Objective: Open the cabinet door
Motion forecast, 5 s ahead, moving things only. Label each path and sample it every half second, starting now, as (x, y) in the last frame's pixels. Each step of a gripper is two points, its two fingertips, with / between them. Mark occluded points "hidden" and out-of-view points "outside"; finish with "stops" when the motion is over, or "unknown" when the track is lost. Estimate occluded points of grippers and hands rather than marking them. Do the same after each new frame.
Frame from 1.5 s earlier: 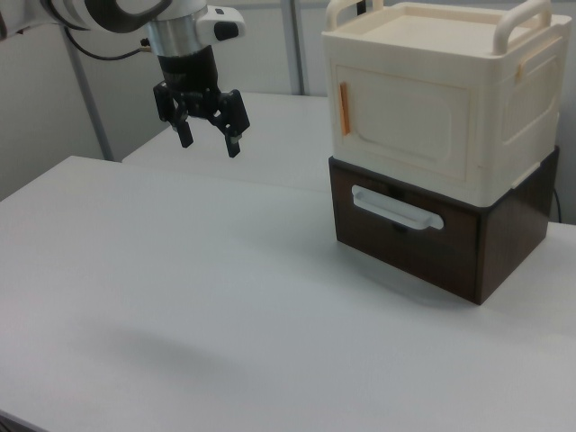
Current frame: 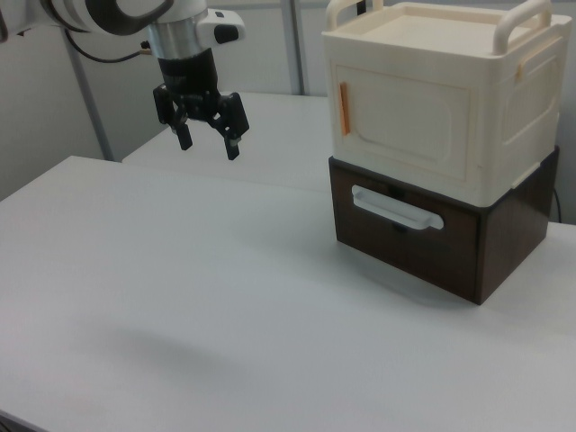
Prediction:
cream cabinet door with copper handle: (401, 122) (401, 122) (401, 122) (401, 122) (401, 122) (401, 122) (401, 122) (401, 124) (399, 126) (398, 129) (396, 137)
gripper: (233, 158)/(190, 149) (244, 151)/(199, 146) (285, 126)/(253, 121) (312, 99)/(289, 93) (336, 101)/(314, 93) (349, 92)/(326, 84) (351, 95)/(333, 89) (345, 92)/(339, 89) (345, 93)/(339, 91) (329, 107)/(323, 106) (321, 120)/(314, 119)

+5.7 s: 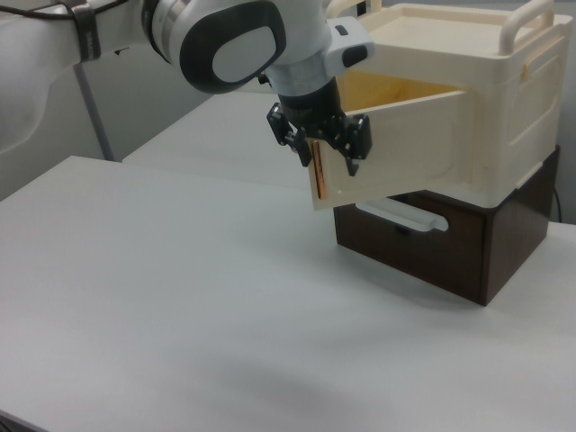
cream cabinet door with copper handle: (394, 149) (395, 152) (395, 154) (396, 157) (396, 157) (405, 162) (414, 168) (418, 170) (422, 171) stops
gripper: (354, 171)/(311, 164) (376, 190)/(319, 178) (376, 185)/(318, 173) (342, 156)/(294, 138) (356, 159)/(309, 140) (379, 170)/(329, 152) (394, 176)/(338, 163) (349, 145)/(290, 131) (275, 107)/(225, 91) (214, 119)/(175, 102) (212, 156)/(175, 147)

